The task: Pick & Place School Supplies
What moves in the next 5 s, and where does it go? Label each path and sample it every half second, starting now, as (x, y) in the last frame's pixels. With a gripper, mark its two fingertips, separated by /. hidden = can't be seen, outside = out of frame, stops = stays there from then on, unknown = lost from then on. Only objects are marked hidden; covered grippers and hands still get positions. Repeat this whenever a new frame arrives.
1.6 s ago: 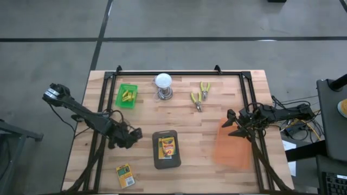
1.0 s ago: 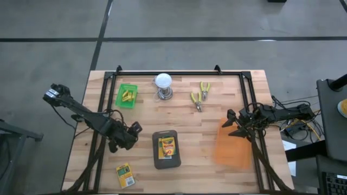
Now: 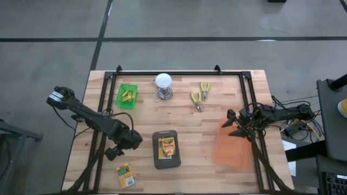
robot's left gripper: (125, 154)/(130, 149) (126, 145)/(133, 145) (134, 138)/(135, 144) (152, 143)/(148, 150) (127, 166)/(120, 170) (122, 162)/(115, 165) (117, 170)/(110, 173) (116, 173)/(109, 176) (117, 171)/(111, 175) (120, 173)/(114, 176) (123, 174)/(117, 178)

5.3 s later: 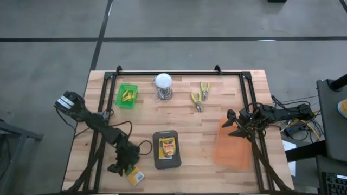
yellow crayon box with barcode: (134, 174) (142, 165) (150, 154) stops
robot's left gripper: (126, 171)/(122, 175) (133, 163)/(131, 168) (144, 150)/(144, 154) (138, 156)/(139, 158) (143, 139)/(146, 142) (144, 142)/(146, 144) (141, 143)/(143, 143) (141, 142)/(143, 143) (139, 143)/(141, 144) (141, 140)/(143, 142) (143, 142)/(146, 144)

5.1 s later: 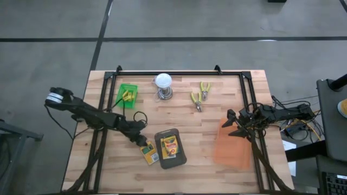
yellow crayon box with barcode: (150, 153) (150, 153) (150, 154) (151, 155) (151, 155) (150, 154) (149, 152) (148, 149) (147, 139) (148, 132) (151, 129)
robot's left gripper: (144, 142)/(147, 145) (145, 145)/(148, 147) (145, 146)/(147, 148) (145, 147)/(146, 147) (146, 147)/(146, 147) (146, 146)/(146, 146) (145, 145)/(145, 145) (143, 142)/(143, 142) (142, 133)/(142, 133) (144, 125)/(144, 125) (144, 122)/(144, 122)

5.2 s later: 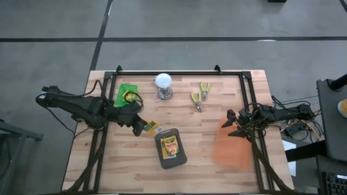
yellow crayon box with barcode: (153, 128) (163, 140) (167, 148) (168, 150) stops
robot's left gripper: (146, 122)/(146, 122) (159, 135)/(159, 135) (165, 145)/(165, 145) (166, 144)/(166, 144) (165, 138)/(166, 139) (165, 137)/(166, 140) (168, 126)/(170, 130) (164, 114)/(163, 121) (142, 110)/(141, 118) (132, 111)/(131, 118) (131, 116)/(128, 123)

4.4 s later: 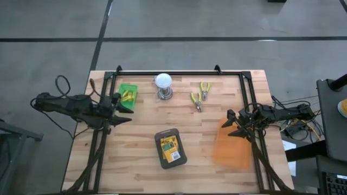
robot's left gripper: (133, 111)/(132, 118) (131, 114)/(129, 121) (129, 118)/(126, 125) (131, 120)/(128, 127) (136, 122)/(134, 129) stops
robot's right gripper: (229, 135)/(222, 127) (229, 135)/(222, 127) (229, 135)/(222, 127) (229, 135)/(222, 127) (229, 135)/(222, 127) (228, 135)/(222, 127) (227, 132)/(221, 125) (224, 112)/(222, 106) (222, 99)/(224, 92) (214, 83)/(219, 81) (200, 75)/(208, 73)

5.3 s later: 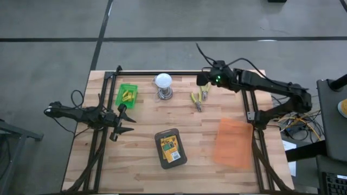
yellow-handled pliers: (205, 90) (205, 90) (205, 90) (205, 90) (205, 90) (205, 90) (205, 90) (205, 90) (206, 83) (212, 80) (222, 97)
robot's right gripper: (199, 74)/(207, 74) (201, 75)/(209, 76) (198, 79)/(205, 80) (198, 83)/(205, 83) (197, 86)/(204, 87) (197, 88)/(204, 88) (198, 88)/(204, 88) (200, 89)/(201, 88) (201, 79)/(202, 79) (207, 70)/(209, 70) (216, 89)/(218, 89)

